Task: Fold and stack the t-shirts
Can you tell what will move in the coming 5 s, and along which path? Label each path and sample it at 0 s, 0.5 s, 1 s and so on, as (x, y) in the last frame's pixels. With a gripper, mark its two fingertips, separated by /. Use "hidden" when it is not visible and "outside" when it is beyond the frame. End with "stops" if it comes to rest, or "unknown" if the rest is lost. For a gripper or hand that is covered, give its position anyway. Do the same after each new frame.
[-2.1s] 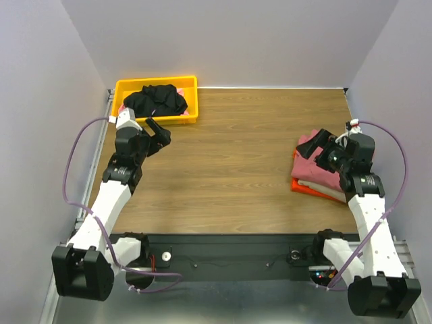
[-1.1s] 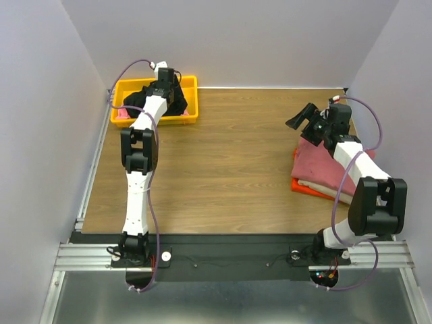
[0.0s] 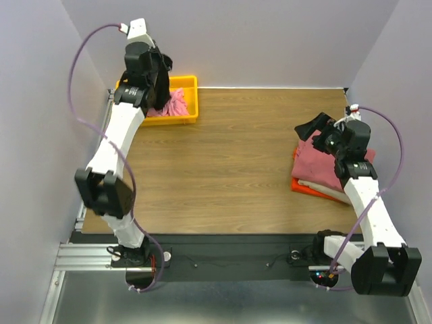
black t-shirt: (154, 80) (178, 98) (202, 147) (224, 191) (227, 188) (234, 172) (231, 167) (229, 167) (229, 165) (227, 164) (213, 160)
robot's left gripper: (160, 57)/(160, 57) (185, 34)/(185, 34) (187, 106)/(197, 105) (166, 162)/(185, 153) (195, 186)/(212, 179) (200, 165)/(216, 158) (186, 168)/(206, 161) (202, 216)/(221, 214) (207, 205)/(207, 205) (183, 187)/(183, 187) (151, 151)/(151, 151)
robot's right gripper: (295, 127)/(310, 136) (295, 133)/(310, 141) (291, 146)/(307, 156) (244, 197)/(264, 197) (242, 185)/(263, 190) (257, 156)/(277, 163) (265, 158)/(285, 165) (272, 187)/(292, 194) (262, 210)/(284, 214) (271, 216)/(278, 217) (273, 162)/(273, 162)

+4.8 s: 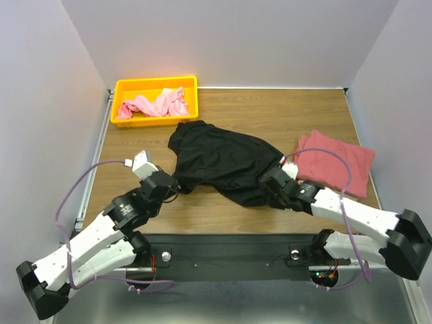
black t-shirt: (226, 164) (199, 155) (194, 166) (199, 165) (211, 170) (203, 144) (207, 154) (210, 166) (212, 175) (215, 184) (213, 173)
robot's left gripper: (173, 179)/(173, 179) (101, 132)/(101, 132) (67, 108)/(67, 108) (133, 87)/(133, 87) (166, 106)/(166, 106) (128, 93)/(128, 93) (73, 110)/(73, 110) (156, 97)/(161, 94) (152, 114)/(172, 102) (181, 190)/(201, 183) (174, 164)/(191, 153)
robot's right gripper: (269, 201)/(269, 201) (297, 131)/(297, 131) (320, 110)/(320, 110) (295, 121)/(295, 121) (285, 133)/(285, 133) (300, 120)/(300, 120) (327, 116)/(327, 116) (290, 136)/(291, 136) (275, 138)/(296, 146) (254, 179)/(275, 182) (246, 166)/(266, 170)

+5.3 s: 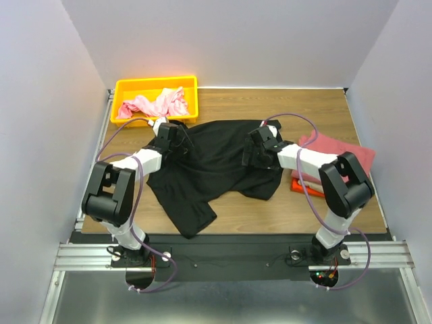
black t-shirt: (211, 167) (211, 167) (211, 167) (212, 165) (213, 164) (214, 162) (215, 160) (215, 160) (211, 154) (202, 151) (203, 161)
robot's left gripper: (174, 154)/(191, 144) (183, 183)/(202, 176) (183, 230)/(201, 224) (188, 232)/(192, 231) (187, 205)/(187, 205) (172, 187)/(172, 187) (172, 186)/(172, 186) (170, 184)/(170, 184) (151, 157)/(151, 157) (100, 138)/(100, 138) (34, 124)/(34, 124)
robot's right gripper: (245, 162)/(266, 165) (259, 169)/(280, 174) (261, 172)/(282, 178) (262, 172)/(283, 178) (263, 178)/(284, 185) (272, 182)/(286, 188) (275, 181)/(283, 185) (277, 180)/(277, 180) (284, 151)/(284, 151) (317, 114)/(317, 114) (353, 104)/(353, 104)

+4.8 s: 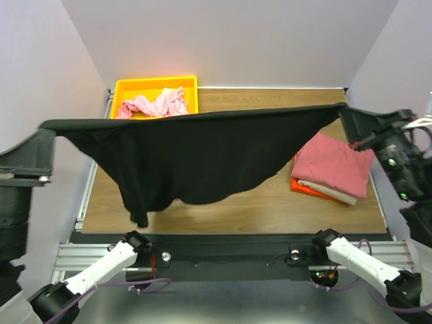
black t-shirt: (196, 154) (213, 172) (217, 177) (217, 177) (217, 181) (217, 185) (217, 187) (217, 188) (217, 188) (216, 186) (214, 180)
robot's left gripper: (49, 127)/(49, 127) (92, 88)/(92, 88) (169, 112)/(169, 112) (175, 108)/(175, 108) (168, 124)/(168, 124) (164, 159)/(164, 159) (168, 175)/(168, 175) (152, 177)/(169, 163) (167, 145)/(185, 134) (162, 146)/(177, 135) (153, 146)/(167, 134)
robot's right gripper: (340, 103)/(340, 103) (330, 98)/(330, 98) (301, 138)/(301, 138) (292, 132)/(292, 132) (293, 139)/(293, 139) (293, 153)/(293, 153) (292, 166)/(292, 166) (278, 160)/(298, 166) (264, 148)/(282, 154) (257, 149)/(275, 155) (255, 135)/(273, 140)

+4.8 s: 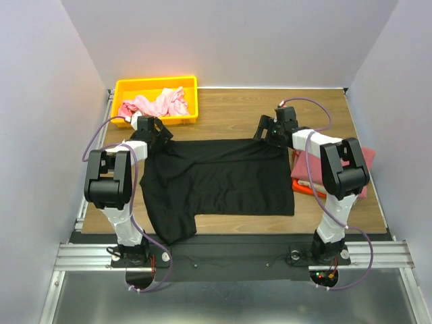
black t-shirt: (213, 182) (215, 179) (215, 179) (215, 179) (214, 173) stops
robot's left gripper: (155, 146)/(169, 134) (150, 145)/(164, 133) (142, 137)/(157, 121) (159, 150)/(175, 138) (162, 145)/(177, 133) (155, 144)/(171, 131) (168, 192)/(188, 182) (175, 214)/(194, 205) (179, 220)/(192, 214) (186, 216)/(186, 216) (184, 210)/(184, 210)
robot's right gripper: (255, 138)/(273, 143) (259, 136)/(277, 141) (261, 133)/(281, 137) (261, 149)/(280, 154) (260, 144)/(279, 150) (260, 142)/(279, 147) (267, 160)/(287, 166) (269, 161)/(289, 167) (270, 161)/(290, 167) (271, 164)/(291, 171) (267, 196)/(289, 201)

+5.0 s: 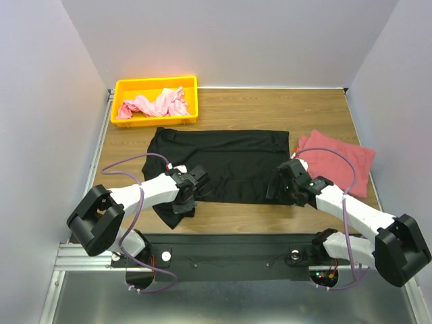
black t-shirt: (214, 170) (214, 170) (214, 169) (215, 168) (216, 163) (217, 158) (218, 154) stops
robot's left gripper: (184, 210)/(184, 210) (181, 211)/(181, 211) (181, 206)/(181, 206) (177, 194)/(177, 194) (175, 177)/(175, 177) (173, 155)/(173, 155) (175, 144)/(175, 144) (160, 137)/(180, 131) (168, 152)/(188, 145) (185, 140)/(204, 133) (188, 130)/(207, 124)
robot's right gripper: (267, 196)/(289, 201) (274, 198)/(294, 207) (285, 199)/(287, 200) (284, 194)/(284, 194) (282, 177)/(282, 177) (282, 163)/(282, 163) (283, 153)/(283, 153) (274, 146)/(290, 152) (266, 146)/(287, 153) (260, 153)/(280, 159) (258, 145)/(279, 150)

